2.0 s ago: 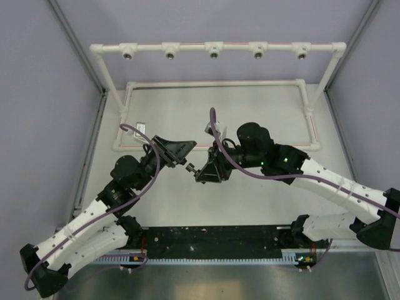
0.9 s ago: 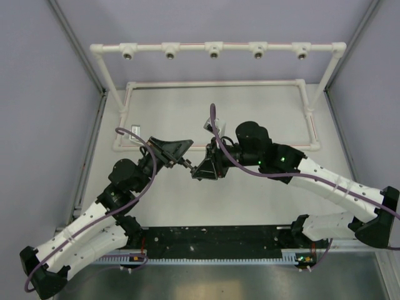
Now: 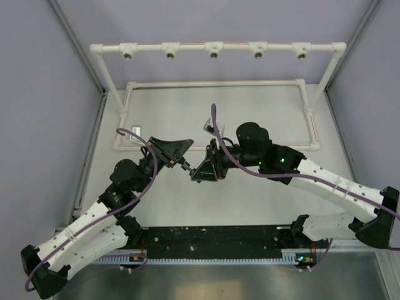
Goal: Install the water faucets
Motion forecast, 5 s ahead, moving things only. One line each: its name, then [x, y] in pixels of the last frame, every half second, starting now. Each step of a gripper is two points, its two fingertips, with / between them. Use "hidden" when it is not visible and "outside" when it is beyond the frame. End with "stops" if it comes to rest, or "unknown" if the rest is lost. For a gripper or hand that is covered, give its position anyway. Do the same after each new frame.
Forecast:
small dark metal faucet valve: [193, 172] [192, 172] [192, 172] [193, 176] [194, 181] [196, 181] [197, 180] [201, 180] [203, 182] [213, 182] [224, 182]
black faucet body with spout: [171, 156] [171, 156] [171, 157] [172, 160] [174, 164] [176, 164] [176, 164] [178, 166] [178, 167] [172, 170] [165, 173]
robot's left gripper: [190, 142]/[191, 140] [190, 142]/[191, 140] [191, 143]/[192, 141] [194, 146]/[194, 146] [198, 150]/[197, 152] [199, 149]/[198, 152] [200, 150]/[199, 153] [200, 150]/[198, 154] [201, 153]/[200, 155] [188, 154]/[190, 154] [177, 162]/[180, 160]
robot's right gripper: [192, 176]/[194, 173] [192, 174]/[194, 171] [193, 174]/[195, 171] [192, 180]/[193, 177] [193, 184]/[194, 182] [193, 184]/[194, 182] [198, 182]/[196, 181] [199, 183]/[197, 182] [202, 185]/[201, 184] [209, 174]/[212, 172] [223, 183]/[226, 181]

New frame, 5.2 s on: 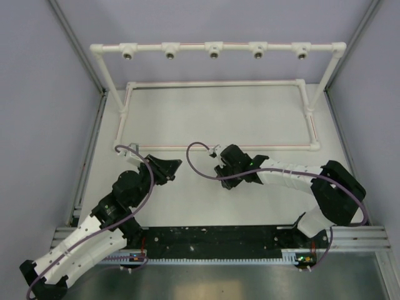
black faucet body with spout: [164, 173] [164, 174] [165, 173] [167, 172] [174, 172] [175, 172] [172, 170] [170, 171] [171, 171] [174, 172] [174, 173]
robot's left gripper: [177, 162]/[180, 160] [176, 164]/[179, 162] [178, 162]/[180, 160] [183, 159]/[183, 157] [191, 160]/[192, 159] [193, 159]/[194, 159] [192, 156]/[192, 156] [191, 157]/[191, 156] [188, 157]/[189, 156] [194, 158]/[194, 157] [194, 159]/[195, 158]
robot's right gripper: [223, 185]/[228, 181] [223, 189]/[230, 182] [218, 182]/[226, 174] [214, 172]/[215, 171] [195, 167]/[196, 167] [186, 173]/[187, 173] [183, 173]/[183, 173] [184, 175]/[185, 173] [191, 183]/[197, 176] [185, 185]/[189, 177] [183, 179]/[186, 173]

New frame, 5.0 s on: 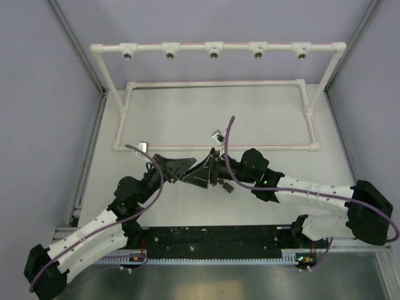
robot's right gripper: [183, 178]/[185, 173] [181, 178]/[183, 175] [181, 177]/[182, 176] [181, 177]/[181, 177] [186, 176]/[190, 171] [197, 176]/[202, 172] [189, 177]/[192, 174] [184, 175]/[186, 173] [181, 176]/[182, 175] stops

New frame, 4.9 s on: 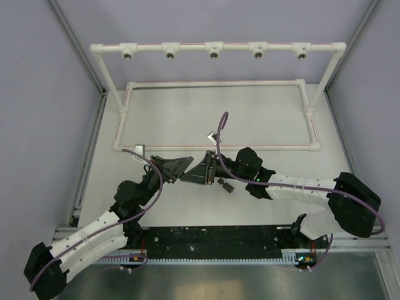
black faucet body with spout: [175, 173] [195, 173] [210, 187] [209, 192] [204, 195] [201, 197] [192, 187] [188, 181] stops
robot's left gripper: [192, 157]/[191, 157] [192, 164]/[193, 166] [196, 180]/[199, 192] [201, 194]/[201, 206] [203, 197]/[203, 206] [204, 200]/[204, 205] [197, 187]/[198, 194] [191, 181]/[193, 188] [190, 177]/[193, 185] stops
robot's right gripper: [181, 178]/[182, 177] [198, 181]/[200, 179] [214, 194]/[215, 190] [215, 198]/[216, 194] [211, 201]/[211, 197] [209, 202]/[210, 199] [207, 190]/[211, 178] [201, 181]/[206, 179] [196, 180]/[200, 181] [195, 177]/[198, 179] [196, 178]/[196, 178]

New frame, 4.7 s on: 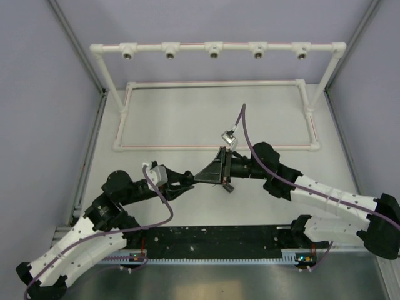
black faucet body with spout: [188, 179] [188, 179] [200, 184] [203, 183] [201, 186] [199, 189] [193, 182] [187, 174] [187, 171] [188, 170] [191, 171]
robot's left gripper: [192, 177]/[194, 185] [192, 176]/[194, 186] [194, 181]/[196, 200] [198, 186]/[197, 202] [200, 186]/[198, 201] [204, 189]/[203, 194] [198, 183]/[199, 190] [184, 167]/[187, 175] [184, 167]/[187, 174] [184, 164]/[188, 172] [188, 167]/[191, 174]
robot's right gripper: [194, 177]/[197, 179] [196, 178]/[197, 178] [202, 181]/[203, 181] [211, 179]/[211, 177] [209, 182]/[208, 179] [207, 185]/[207, 183] [205, 184]/[205, 171] [194, 173]/[200, 170] [191, 172]/[196, 171] [191, 173]/[192, 173] [195, 175]/[195, 175]

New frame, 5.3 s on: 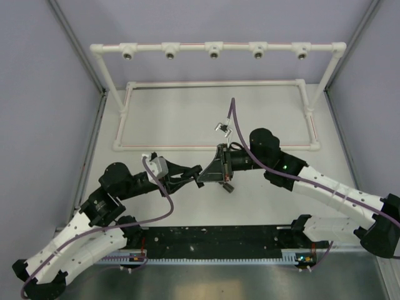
black faucet body with spout: [194, 174] [190, 173] [188, 173] [188, 174] [187, 174] [187, 174] [187, 175] [187, 177] [187, 173] [187, 175] [185, 176]
robot's left gripper: [191, 170]/[194, 178] [195, 172]/[198, 182] [195, 171]/[197, 179] [195, 172]/[197, 181] [194, 174]/[197, 182] [195, 173]/[197, 181] [196, 174]/[200, 186] [197, 179]/[199, 186] [199, 175]/[201, 182] [199, 177]/[202, 184] [196, 178]/[198, 185]
robot's right gripper: [197, 179]/[198, 179] [195, 178]/[195, 177] [192, 178]/[192, 177] [191, 179]/[191, 178] [190, 180]/[190, 180] [189, 179]/[189, 179] [189, 181]/[190, 181] [190, 183]/[191, 183] [186, 182]/[188, 178] [188, 182]/[191, 176] [187, 183]/[191, 176]

